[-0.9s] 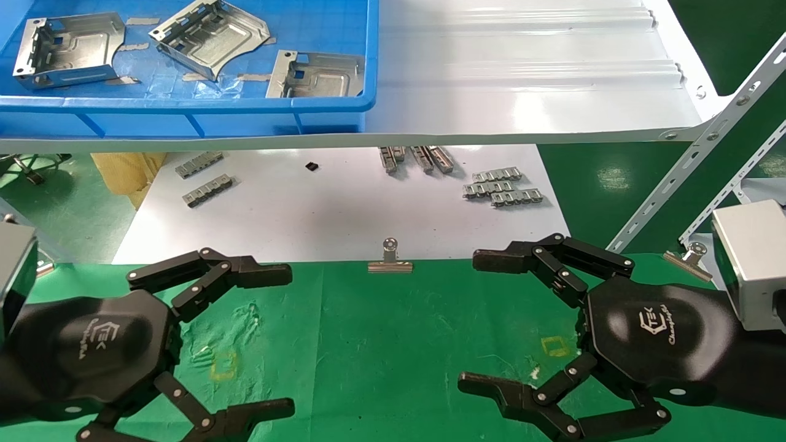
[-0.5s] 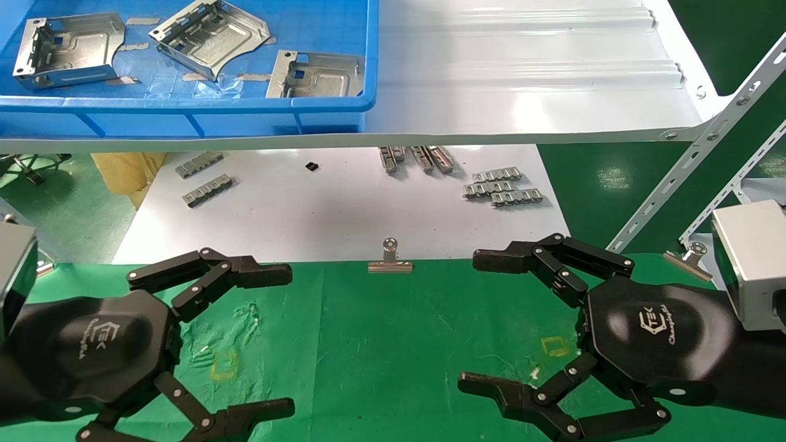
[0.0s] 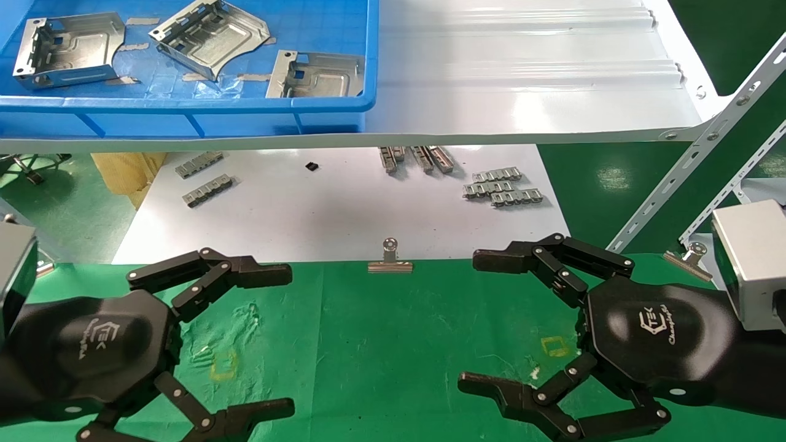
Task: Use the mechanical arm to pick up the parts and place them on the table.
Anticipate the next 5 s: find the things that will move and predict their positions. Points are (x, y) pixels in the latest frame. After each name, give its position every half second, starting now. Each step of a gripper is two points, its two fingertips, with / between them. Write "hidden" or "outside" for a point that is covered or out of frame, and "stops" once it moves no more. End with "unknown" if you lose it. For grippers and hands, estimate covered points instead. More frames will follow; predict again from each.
stamped metal bracket: (210, 37) (210, 37) (210, 37) (210, 37) (210, 37) (211, 37) (212, 37) (212, 37) (212, 33) (220, 30) (244, 20)
robot's left gripper: (290, 390)/(287, 281) (290, 390)/(287, 281) (290, 390)/(287, 281) (290, 390)/(287, 281) (291, 341)/(284, 235) (274, 42)/outside outside (206, 10)/outside (194, 11)/(174, 0) (194, 3)/outside outside
robot's right gripper: (467, 384)/(473, 260) (466, 381)/(471, 262) (456, 363)/(461, 273) (447, 333)/(449, 295) (446, 318)/(446, 309) (446, 317)/(446, 309) (447, 331)/(449, 297) (454, 360)/(460, 275) (465, 380)/(470, 263) stops

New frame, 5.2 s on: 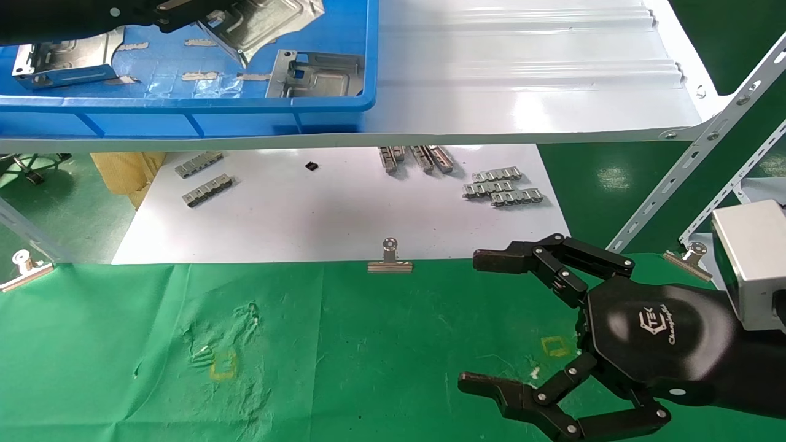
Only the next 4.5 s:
stamped metal bracket: (257, 14) (306, 64) (290, 265) (265, 301) (240, 336) (220, 365) stops
robot's left gripper: outside (293, 3)/outside (290, 203)/(289, 190) (233, 334)/(235, 325) (224, 331)/(225, 322) (242, 340)/(243, 321) (247, 365)/(247, 321) (258, 367)/(255, 302) (275, 361)/(269, 286) (286, 361)/(280, 277)

